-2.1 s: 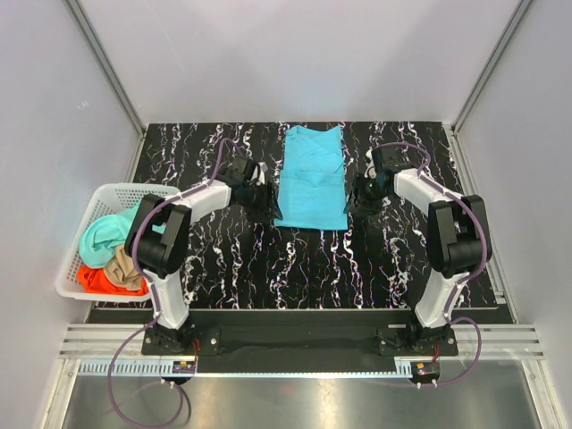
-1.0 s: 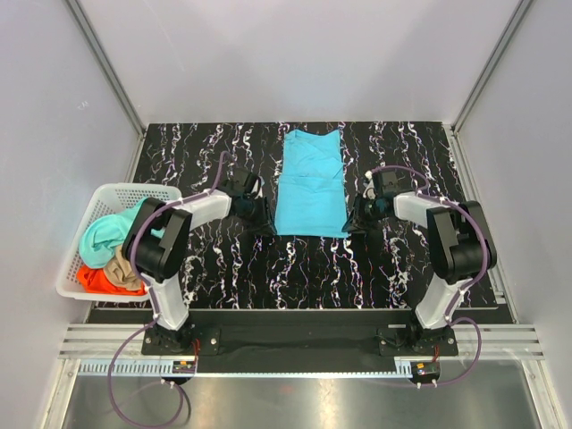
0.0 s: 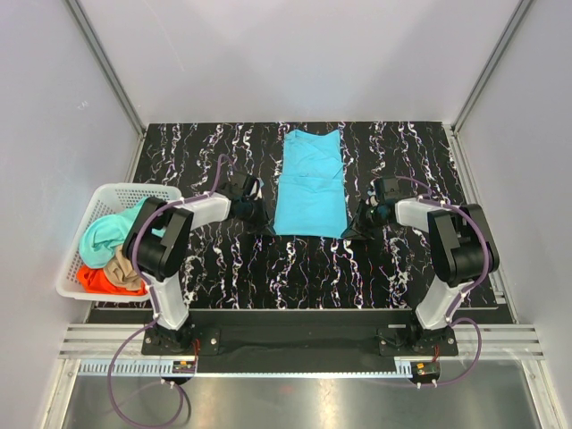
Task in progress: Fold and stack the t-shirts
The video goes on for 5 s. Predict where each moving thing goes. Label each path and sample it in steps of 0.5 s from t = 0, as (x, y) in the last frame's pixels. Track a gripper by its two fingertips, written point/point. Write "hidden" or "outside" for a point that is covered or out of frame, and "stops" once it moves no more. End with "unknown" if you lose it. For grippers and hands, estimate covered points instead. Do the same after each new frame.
blue t-shirt: (312, 186) (316, 201) (316, 220) (317, 207) (317, 199) (317, 188) (319, 181) (323, 181) stops
robot's left gripper: (275, 234)/(275, 234) (275, 249)/(275, 249) (271, 259)/(271, 259) (271, 219)/(271, 219) (277, 172)/(277, 172) (282, 151)/(282, 151) (283, 142)/(287, 140) (275, 155)/(283, 151) (297, 182)/(306, 180) (299, 163)/(309, 160) (307, 155)/(314, 150)
robot's right gripper: (344, 237)/(344, 237) (352, 257)/(352, 257) (354, 269)/(354, 269) (356, 237)/(356, 237) (357, 182)/(357, 182) (354, 168)/(354, 169) (356, 161)/(358, 162) (358, 163)/(365, 165) (353, 158)/(358, 161) (372, 158)/(374, 162) (354, 160)/(357, 165)

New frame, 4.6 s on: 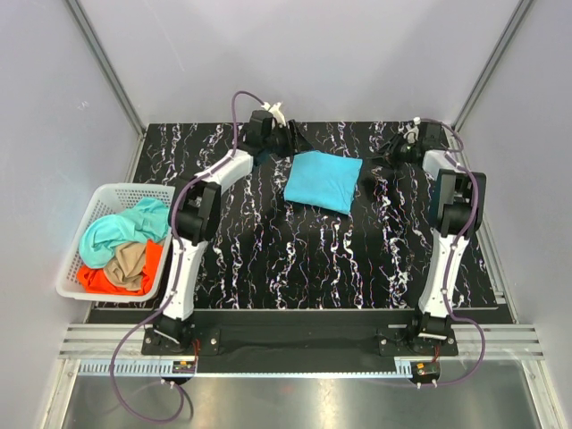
blue t-shirt: (323, 181) (325, 179) (327, 178) (328, 178) (329, 178) (331, 178) (371, 166) (401, 156) (414, 150) stops
robot's left gripper: (303, 150)/(312, 147) (308, 154)/(315, 148) (298, 149)/(306, 142) (289, 184)/(300, 180) (291, 188)/(295, 187) (283, 187)/(294, 184) (287, 195)/(300, 195) (294, 222)/(304, 221) (298, 220)/(308, 219) (299, 218)/(308, 217) (274, 178)/(287, 185)
robot's right gripper: (368, 157)/(371, 160) (354, 166)/(357, 171) (359, 156)/(366, 165) (361, 162)/(372, 173) (355, 177)/(360, 181) (361, 179)/(362, 179) (397, 163)/(398, 163) (437, 150)/(437, 150) (441, 144)/(442, 144) (441, 132)/(461, 135) (413, 114)/(439, 126)

